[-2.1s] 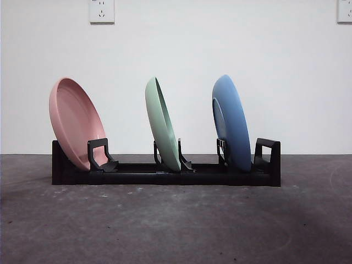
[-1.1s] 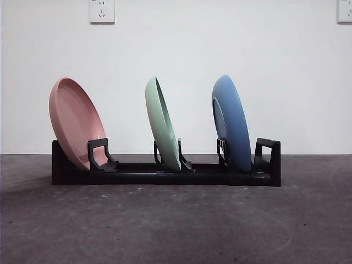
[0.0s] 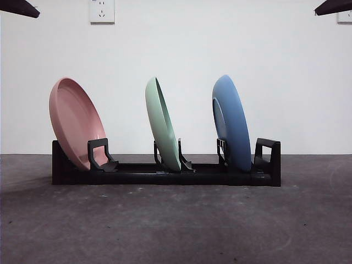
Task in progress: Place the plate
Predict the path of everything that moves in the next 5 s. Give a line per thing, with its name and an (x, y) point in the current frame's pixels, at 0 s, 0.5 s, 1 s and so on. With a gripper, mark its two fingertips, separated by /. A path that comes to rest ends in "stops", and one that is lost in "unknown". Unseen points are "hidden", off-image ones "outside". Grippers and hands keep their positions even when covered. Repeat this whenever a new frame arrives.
blue plate: (232, 123) (232, 123) (232, 123) (232, 123) (232, 105) (235, 78) (265, 28) (280, 34) (253, 88) (199, 151) (180, 201)
right gripper: (294, 0)/(315, 13) (264, 0)/(287, 27) (226, 17)/(254, 55) (210, 55)/(237, 84) (214, 55)/(233, 68) (221, 41)/(232, 40) outside outside (209, 44)/(220, 38) (149, 138)/(160, 130) (129, 218)/(140, 204)

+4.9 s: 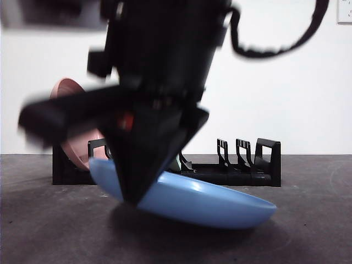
blue plate: (181, 195) (175, 216) stops
pink plate: (78, 124) (78, 124) (78, 124) (78, 124) (78, 124) (78, 124) (77, 124) (75, 123) (71, 104) (63, 60) (59, 17)
left gripper: outside outside outside (18, 62)/(63, 16) (26, 62)/(73, 45) (37, 74)/(80, 85) (48, 83)/(72, 94) (51, 82)/(63, 89) (50, 60)/(57, 67) (34, 18)/(43, 24) outside
right gripper: (132, 205)/(143, 193) (121, 245)/(133, 230) (147, 54)/(190, 82) (242, 24)/(276, 58) (293, 11)/(321, 52) (296, 7)/(322, 53) (292, 3)/(318, 51) (292, 3)/(318, 51) (292, 3)/(318, 51) (291, 3)/(317, 50) (291, 2)/(316, 49)

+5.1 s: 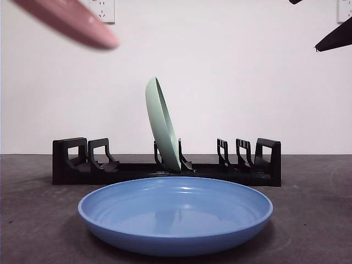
pink plate: (59, 10) hidden hidden (133, 126) (158, 155) (177, 181) (178, 190) (171, 204) stops
left gripper: outside outside outside (71, 117)/(83, 112) (91, 145)/(103, 141) (107, 170)/(117, 165) (109, 174)/(119, 169) (99, 170)/(130, 155) (66, 128)/(104, 102) (6, 40)/(39, 0) outside
right gripper: (290, 2)/(316, 48) (290, 2)/(316, 48) (290, 2)/(316, 48) (290, 2)/(316, 48) (290, 3)/(316, 49) (290, 3)/(316, 49) (290, 3)/(316, 49) (290, 3)/(316, 49) (290, 2)/(315, 49) (289, 1)/(313, 46) (269, 0)/(292, 27)

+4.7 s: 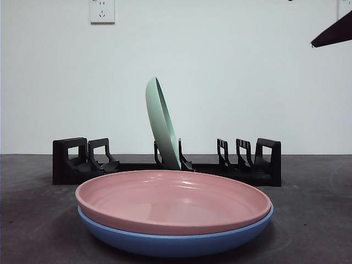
green plate: (163, 124) (163, 124) (163, 124) (163, 124) (163, 124) (162, 124) (165, 105) (179, 69) (200, 47) (200, 71) (189, 109)
right gripper: (288, 0)/(311, 44) (256, 0)/(278, 18) (180, 2)/(206, 32) (150, 42)/(175, 69) (140, 66)/(161, 88) (143, 79)/(158, 87) (149, 63)/(161, 62) (155, 38)/(167, 36) outside (165, 28)/(176, 23) (140, 88)/(151, 79)

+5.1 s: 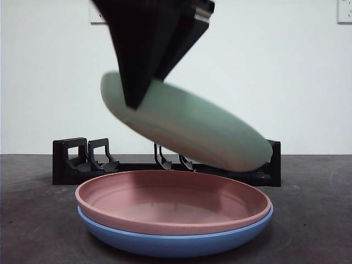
green plate: (185, 123) (179, 162) (173, 178) (173, 194) stops
right gripper: (132, 108)/(143, 97) (125, 163)/(136, 151) (107, 176)/(128, 159) (88, 200)/(169, 153) (167, 97)/(232, 87) (248, 29)/(303, 44) outside outside outside outside outside

